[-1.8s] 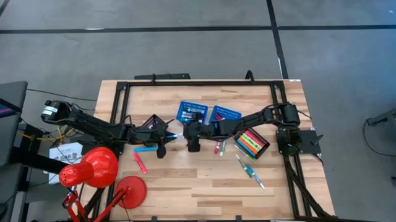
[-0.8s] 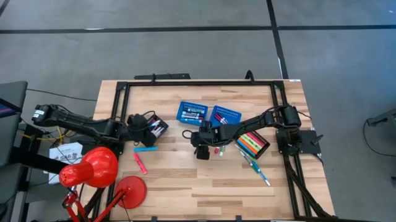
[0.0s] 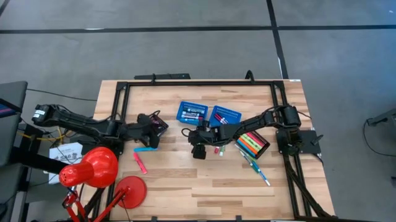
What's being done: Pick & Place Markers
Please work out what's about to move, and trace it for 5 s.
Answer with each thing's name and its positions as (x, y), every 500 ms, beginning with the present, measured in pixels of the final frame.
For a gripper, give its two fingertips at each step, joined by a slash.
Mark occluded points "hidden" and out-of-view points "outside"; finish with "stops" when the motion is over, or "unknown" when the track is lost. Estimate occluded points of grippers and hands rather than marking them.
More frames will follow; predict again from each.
thin blue-capped marker: (261, 174) (261, 174) (261, 174) (261, 174) (261, 174) (261, 174) (258, 177) (253, 180) (240, 171) (223, 153) (224, 129)
gray marker with green cap: (249, 163) (249, 163) (249, 163) (249, 163) (249, 163) hidden hidden (210, 176) (209, 175) (210, 166) (212, 160)
robot's right gripper: (192, 144)/(194, 135) (197, 143)/(198, 134) (220, 142)/(224, 134) (238, 143)/(243, 135) (252, 167)/(259, 161) (254, 174)/(260, 168) (251, 177)/(254, 173) (246, 176)/(247, 175) (236, 170)/(237, 168) (219, 153)/(219, 152) (220, 127)/(220, 126)

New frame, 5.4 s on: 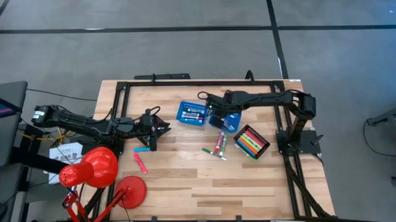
pink dry-erase marker: (219, 143) (219, 143) (219, 143) (219, 143) (219, 143) (219, 143) (219, 143) (219, 143) (219, 143) (219, 143) (198, 142)
light green dry-erase marker: (223, 145) (223, 145) (223, 145) hidden (223, 145) (223, 145) (223, 145) (223, 145) (223, 145) (223, 145) (209, 142)
black basket of highlighters: (252, 142) (252, 142) (252, 142) (252, 142) (252, 142) (253, 139) (254, 136) (255, 134) (256, 132) stops
robot's right gripper: (218, 111)/(219, 109) (222, 112)/(223, 111) (220, 120)/(222, 116) (236, 149)/(238, 144) (245, 162)/(247, 158) (250, 155)/(253, 151) (247, 155)/(249, 152) (248, 147)/(251, 143) (246, 148)/(247, 144) (242, 148)/(242, 148) (225, 130)/(225, 130)

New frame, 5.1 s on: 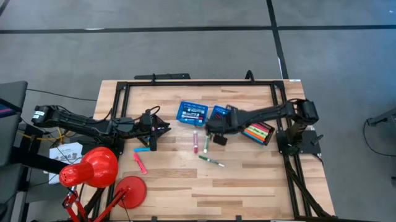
gray marker with green cap: (212, 161) (209, 168) (208, 173) (207, 178) (207, 180) (208, 167) (219, 120) hidden (222, 119) stops
pink dry-erase marker: (196, 142) (178, 143) (172, 143) (166, 144) (164, 144) stops
light green dry-erase marker: (207, 142) (194, 140) (185, 139) (175, 137) (170, 137) (168, 137) (168, 137) (168, 137) hidden hidden hidden
robot's left gripper: (170, 124)/(171, 128) (170, 124)/(171, 128) (170, 124)/(171, 128) (170, 124)/(171, 128) (170, 124)/(171, 128) (170, 124)/(171, 128) (170, 124)/(171, 128) (170, 125)/(171, 129) (177, 128)/(178, 131) (173, 138)/(175, 140) (165, 135)/(167, 138)
robot's right gripper: (223, 125)/(223, 125) (224, 121)/(225, 118) (214, 149)/(215, 143) (212, 184)/(212, 177) (211, 185)/(210, 179) (206, 167)/(206, 167) (221, 120)/(221, 119) (223, 122)/(224, 119) (225, 121)/(227, 116) (220, 131)/(220, 127) (219, 131)/(219, 127)

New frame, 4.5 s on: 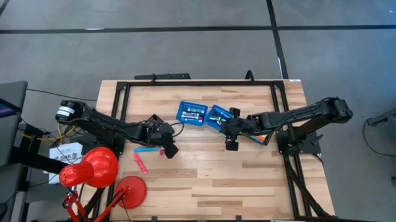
light green dry-erase marker: hidden hidden hidden hidden (166, 134) (170, 131) (181, 116) (188, 111) (192, 114) stops
black basket of markers: (152, 130) (150, 128) (149, 127) (148, 127) (146, 126) stops
robot's left gripper: (173, 138)/(174, 141) (164, 135)/(166, 138) (166, 134)/(168, 137) (168, 132)/(172, 135) (166, 133)/(168, 136) (172, 133)/(174, 134) (185, 115)/(186, 118) (189, 108)/(190, 111) (192, 111)/(193, 115) (175, 134)/(177, 138) (158, 141)/(161, 145)

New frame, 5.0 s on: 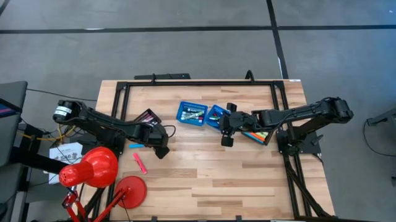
pink dry-erase marker: hidden (161, 147) (161, 145) (163, 145) (161, 149) (161, 149) (168, 142) (177, 121) (186, 108) (192, 111) (191, 115)
robot's left gripper: (158, 141)/(161, 145) (159, 142)/(163, 145) (166, 138)/(170, 141) (162, 136)/(166, 138) (168, 138)/(169, 140) (164, 146)/(164, 151) (178, 141)/(178, 143) (187, 113)/(188, 116) (193, 107)/(194, 109) (198, 106)/(199, 110) (198, 106)/(200, 110)
robot's right gripper: (214, 126)/(214, 122) (213, 126)/(214, 122) (213, 125)/(214, 121) (213, 125)/(214, 121) (213, 125)/(214, 121) (213, 126)/(214, 122) (213, 126)/(214, 122) (213, 125)/(214, 121) (209, 123)/(210, 119) (209, 120)/(209, 116) (210, 117)/(210, 113)

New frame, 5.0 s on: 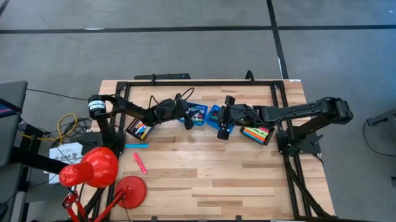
blue highlighter: (137, 146) (137, 146) (137, 146) hidden hidden hidden hidden (163, 136) (179, 129) stops
pink highlighter: (140, 163) (140, 163) (140, 163) (140, 163) (140, 163) (140, 163) (142, 166) (145, 171) stops
robot's left gripper: (198, 106)/(200, 110) (199, 106)/(201, 111) (179, 130)/(180, 134) (148, 147)/(149, 151) (135, 148)/(136, 152) (134, 145)/(136, 151) (138, 148)/(139, 150) (170, 130)/(171, 133) (183, 126)/(184, 129) stops
robot's right gripper: (210, 117)/(210, 113) (210, 118)/(211, 114) (211, 119)/(212, 115) (213, 120)/(214, 116) (213, 121)/(215, 118) (213, 121)/(215, 118) (213, 121)/(215, 118) (213, 121)/(214, 117) (189, 135)/(189, 131) (179, 132)/(179, 128) (177, 133)/(177, 129)

